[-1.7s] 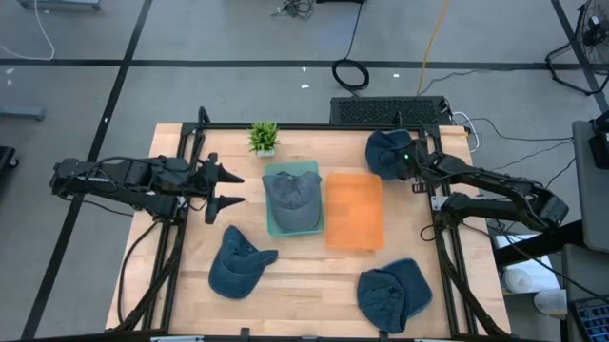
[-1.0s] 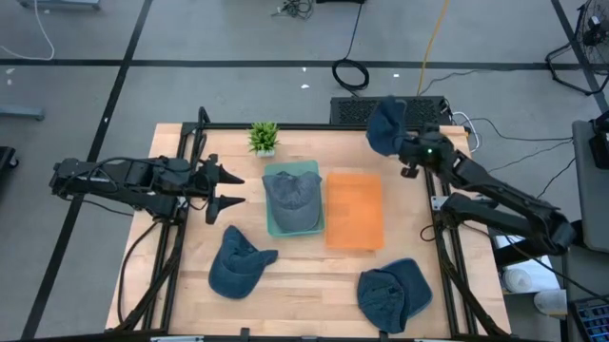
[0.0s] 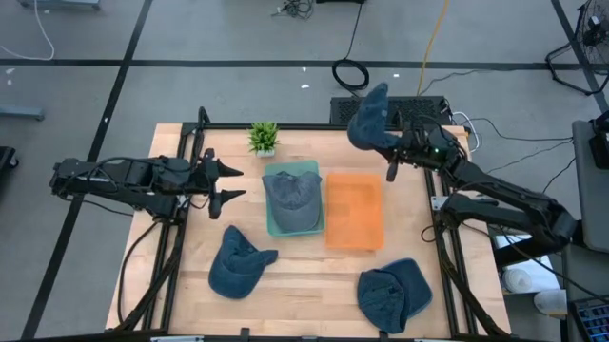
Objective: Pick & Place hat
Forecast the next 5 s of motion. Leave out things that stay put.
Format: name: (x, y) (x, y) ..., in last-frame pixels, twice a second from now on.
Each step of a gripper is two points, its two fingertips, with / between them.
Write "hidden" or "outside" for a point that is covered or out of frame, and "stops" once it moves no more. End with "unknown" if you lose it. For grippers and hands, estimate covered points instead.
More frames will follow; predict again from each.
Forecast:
dark blue baseball cap: (369, 121) (362, 137) (355, 153) (342, 184) (332, 210) (324, 223) (316, 231) (315, 233) (322, 220) (325, 215) (323, 213)
robot's left gripper: (244, 174)/(247, 191) (244, 173)/(247, 192) (244, 169)/(246, 187) (259, 163)/(261, 187) (285, 171)/(283, 199) (305, 181)/(302, 209) (313, 188)/(309, 213) (307, 197)/(303, 220) (305, 193)/(302, 216) (309, 200)/(308, 212) (308, 205)/(308, 207)
robot's right gripper: (370, 142)/(370, 142) (362, 158)/(362, 158) (358, 173)/(358, 173) (349, 206)/(349, 206) (342, 231)/(342, 231) (338, 239)/(338, 239) (331, 245)/(331, 245) (332, 249)/(332, 249) (342, 240)/(342, 240) (340, 232)/(340, 232) (337, 229)/(336, 226)

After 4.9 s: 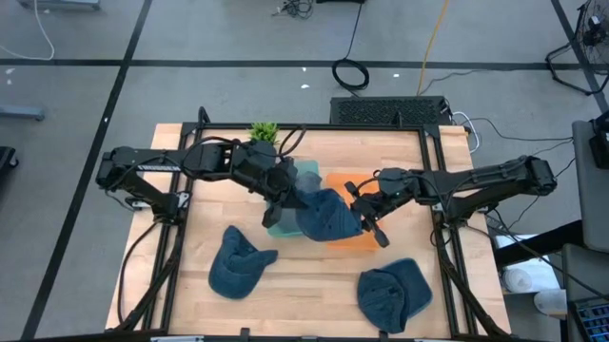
dark blue baseball cap: (325, 215) (311, 204) (297, 193) (290, 186) (312, 193) (324, 195) (325, 196) (334, 197) (344, 198) (355, 199) (355, 205)
robot's left gripper: (308, 206)/(308, 207) (287, 189)/(287, 190) (260, 176)/(260, 177) (266, 175)/(266, 176) (291, 183)/(291, 184) (308, 186)/(308, 187) (306, 187)/(306, 188) (306, 186)/(306, 191) (290, 180)/(289, 192) (265, 176)/(264, 189) (262, 178)/(261, 191)
robot's right gripper: (338, 229)/(337, 228) (342, 223)/(338, 209) (353, 201)/(349, 181) (353, 189)/(351, 168) (347, 192)/(345, 170) (339, 197)/(338, 177) (337, 197)/(336, 183) (337, 191)/(337, 191) (353, 194)/(353, 194) (363, 193)/(363, 193) (364, 193)/(364, 193)

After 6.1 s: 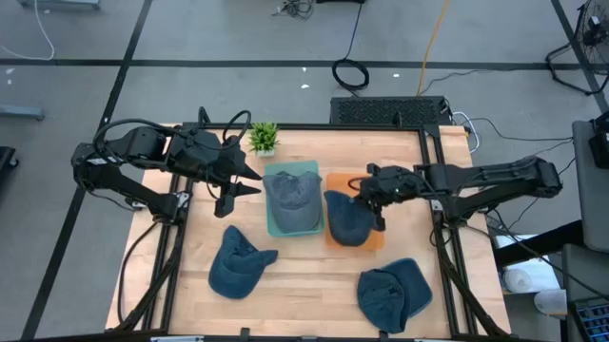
robot's left gripper: (262, 178)/(261, 190) (259, 179)/(259, 191) (259, 179)/(258, 191) (259, 178)/(259, 190) (259, 179)/(259, 190) (259, 179)/(259, 190) (259, 179)/(259, 190) (258, 179)/(259, 191) (254, 182)/(253, 200) (251, 185)/(250, 207) (251, 185)/(249, 206)
robot's right gripper: (350, 203)/(350, 203) (351, 198)/(351, 198) (354, 181)/(358, 170) (352, 201)/(354, 193) (349, 208)/(353, 191) (345, 208)/(348, 186) (343, 206)/(345, 185) (344, 217)/(343, 195) (345, 219)/(342, 196) (374, 244)/(369, 224) (399, 263)/(396, 243)

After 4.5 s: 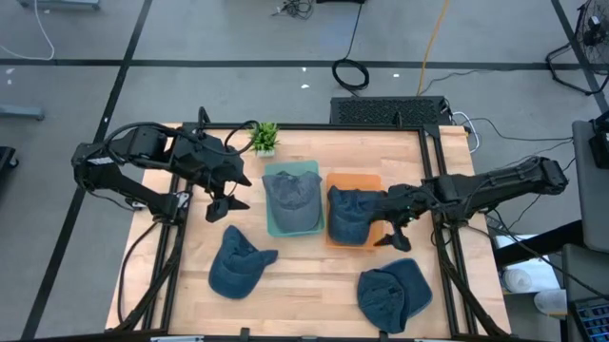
dark blue baseball cap: (393, 294) (393, 294) (393, 294) (393, 294) (392, 298) (383, 301) (355, 264) (353, 197) (362, 178) (358, 147) (353, 102)
robot's left gripper: (251, 185)/(250, 207) (251, 185)/(249, 206) (251, 186)/(249, 207) (250, 186)/(249, 208) (251, 184)/(250, 206) (250, 181)/(252, 201) (251, 178)/(252, 199) (258, 163)/(261, 185) (271, 155)/(272, 180) (286, 157)/(284, 183) (288, 138)/(292, 155)
robot's right gripper: (374, 244)/(369, 224) (399, 263)/(396, 243) (402, 265)/(400, 246) (402, 274)/(398, 257) (403, 272)/(402, 269) (402, 280)/(402, 280) (378, 247)/(378, 247) (382, 192)/(382, 192) (390, 176)/(390, 176) (362, 161)/(362, 161) (350, 128)/(350, 128)

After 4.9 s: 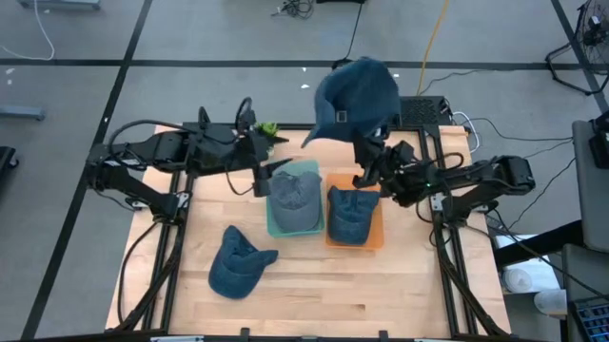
dark blue baseball cap: (355, 102) (343, 105) (330, 107) (321, 127) (298, 154) (286, 192) (280, 220) (293, 237) (301, 241) (300, 246) (302, 242)
robot's left gripper: (289, 141)/(293, 159) (291, 130)/(297, 146) (298, 132)/(301, 137) (294, 138)/(294, 138) (268, 165)/(268, 166) (252, 203)/(252, 204) (247, 225)/(246, 225) (261, 238)/(261, 238) (269, 240)/(268, 240) (265, 249)/(265, 249) (268, 246)/(268, 246)
robot's right gripper: (353, 130)/(353, 130) (338, 127)/(338, 127) (331, 132)/(331, 132) (319, 157)/(320, 151) (324, 207)/(325, 188) (329, 208)/(334, 191) (332, 220)/(337, 208) (336, 235)/(341, 225) (338, 238)/(341, 231) (336, 239)/(337, 234) (339, 244)/(341, 239)

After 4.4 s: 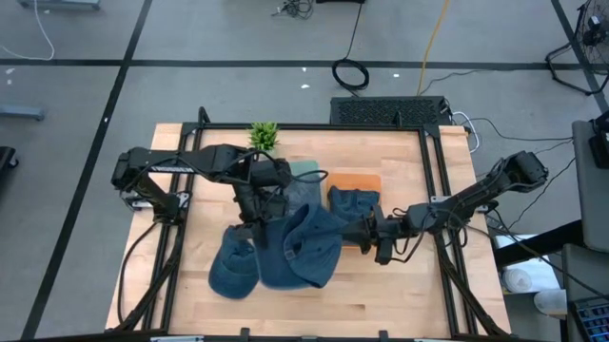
dark blue baseball cap: (299, 247) (302, 243) (305, 239) (323, 233) (344, 216) (336, 186) (338, 186) (344, 197) (357, 198) (356, 199) (356, 206)
robot's left gripper: (265, 248)/(265, 248) (268, 246)/(268, 246) (267, 247)/(267, 248) (270, 230)/(268, 234) (257, 217)/(256, 222) (251, 184)/(251, 191) (238, 160)/(239, 167) (232, 158)/(233, 166) stops
robot's right gripper: (336, 236)/(337, 232) (338, 243)/(341, 238) (340, 236)/(340, 235) (339, 232)/(339, 232) (340, 207)/(340, 207) (347, 171)/(347, 170) (344, 158)/(344, 157) (355, 168)/(355, 168) (364, 189)/(365, 189) (370, 188)/(370, 188) (371, 199)/(371, 198)

